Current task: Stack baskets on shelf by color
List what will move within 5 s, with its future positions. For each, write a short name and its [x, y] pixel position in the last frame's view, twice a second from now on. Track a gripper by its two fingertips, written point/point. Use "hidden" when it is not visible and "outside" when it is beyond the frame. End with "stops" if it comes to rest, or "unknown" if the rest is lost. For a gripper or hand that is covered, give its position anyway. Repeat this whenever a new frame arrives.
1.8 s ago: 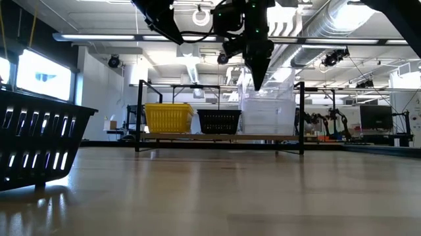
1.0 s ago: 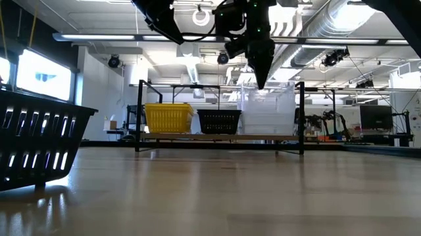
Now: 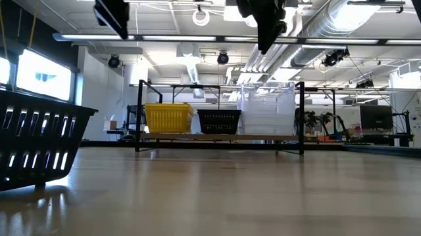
black slotted basket: [34, 139] [34, 139] [34, 139] [34, 139] [34, 139] [47, 131] [95, 108] [176, 75] [226, 63] [236, 47] [235, 46]
robot's left gripper: [127, 40]/[127, 31] [39, 22]/[36, 3] outside outside outside outside [73, 119]/[74, 118] [160, 102]/[161, 101] [198, 81]/[198, 80] [208, 65]/[209, 65] [209, 62]/[210, 61]
robot's right gripper: [260, 56]/[262, 59] [255, 39]/[259, 43] [250, 14]/[255, 22] [244, 1]/[249, 11] [242, 1]/[247, 11] outside/[247, 8] outside outside [229, 10]/[221, 18] [239, 53]/[232, 56] [236, 58]/[235, 58]

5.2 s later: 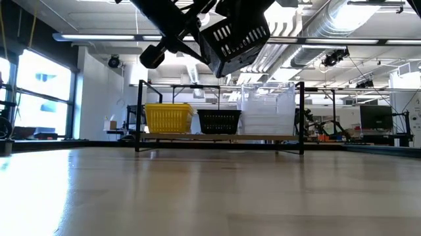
black slotted basket: [234, 45] [239, 50] [249, 41] [241, 30] [233, 19] [223, 37] [216, 68] [218, 88] [219, 100] [219, 103] [220, 106]
robot's left gripper: [208, 63]/[211, 60] [204, 70]/[214, 57] [199, 73]/[207, 60] [187, 46]/[192, 35] [176, 22]/[179, 11] stops
robot's right gripper: [234, 58]/[234, 58] [237, 58]/[237, 58] [243, 43]/[243, 43] [231, 45]/[231, 45] [227, 21]/[227, 21] [214, 43]/[214, 43] [208, 75]/[208, 75] [210, 93]/[210, 93] [213, 110]/[213, 110] [215, 114]/[215, 114] [215, 114]/[215, 114]

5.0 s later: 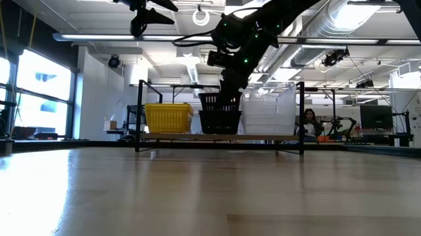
black slotted basket: [220, 106] [219, 117] stops
robot's left gripper: [174, 22]/[177, 12] [174, 22]/[177, 12] [171, 22]/[174, 12] [152, 27]/[151, 16] [117, 36]/[111, 23] [107, 47]/[100, 35] [108, 63]/[102, 53] [107, 70]/[102, 62] stops
robot's right gripper: [215, 114]/[215, 114] [214, 107]/[215, 106] [214, 90]/[215, 90] [218, 39]/[220, 42] [230, 5]/[233, 10] outside outside [322, 27]/[323, 30] [327, 49]/[327, 52] [329, 72]/[328, 75] [328, 82]/[327, 86]

